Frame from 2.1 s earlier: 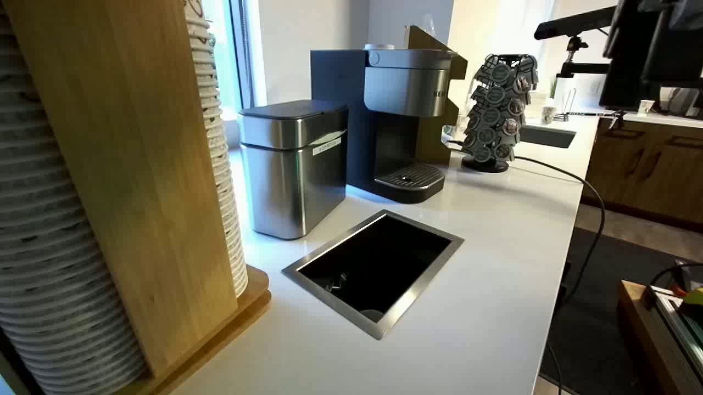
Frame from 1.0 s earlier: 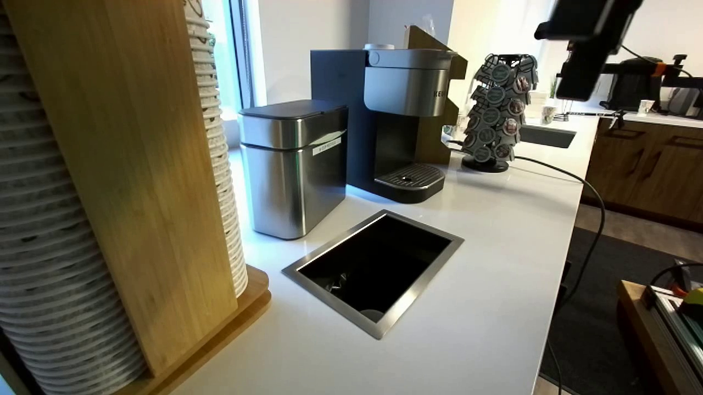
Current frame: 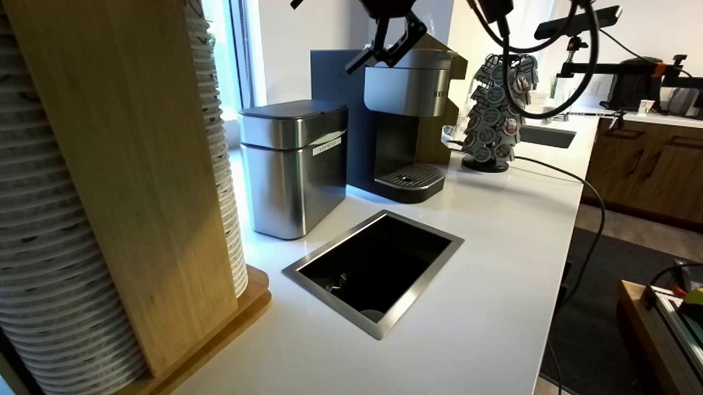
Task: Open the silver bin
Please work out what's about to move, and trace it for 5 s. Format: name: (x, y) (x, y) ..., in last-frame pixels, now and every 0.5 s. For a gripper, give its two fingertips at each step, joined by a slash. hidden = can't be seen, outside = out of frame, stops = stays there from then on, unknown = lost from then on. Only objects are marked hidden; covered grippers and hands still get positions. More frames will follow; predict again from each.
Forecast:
gripper: (345, 69)/(295, 10) (345, 62)/(301, 8) (389, 69)/(355, 37) (395, 94)/(355, 68) (400, 103)/(359, 80) (393, 130)/(350, 107) (379, 129)/(335, 100) (357, 119)/(319, 82) (353, 124)/(315, 88) (342, 123)/(305, 85) (326, 116)/(292, 76)

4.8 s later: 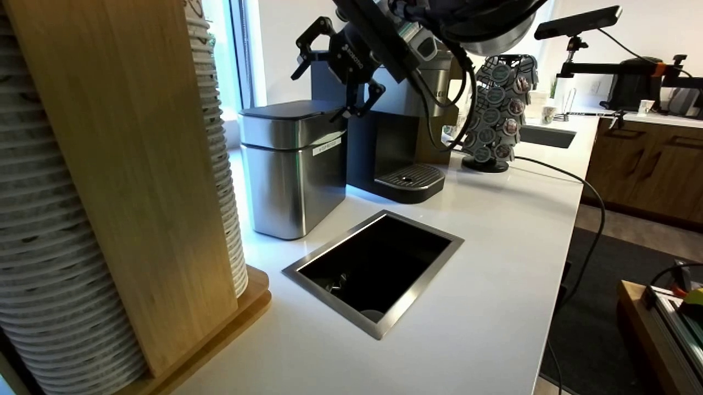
gripper: (331, 120)/(296, 81) (328, 112)/(296, 73) (325, 106)/(293, 66) (331, 102)/(300, 64) (359, 111)/(327, 82) (347, 125)/(309, 96) (335, 127)/(297, 94) (328, 118)/(291, 82) (327, 117)/(292, 80) (321, 116)/(286, 78) (314, 108)/(281, 68)

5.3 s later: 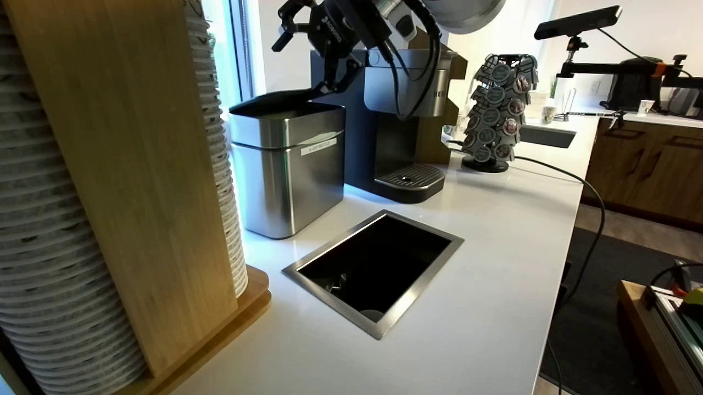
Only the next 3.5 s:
silver bin with hinged lid: (287, 160) (286, 152) (285, 143) (281, 138) stops
gripper: (309, 95)/(276, 52) (297, 76)/(267, 28) (269, 59)/(244, 5) (242, 48)/outside (233, 49)/outside (252, 38)/outside (320, 10)/outside outside

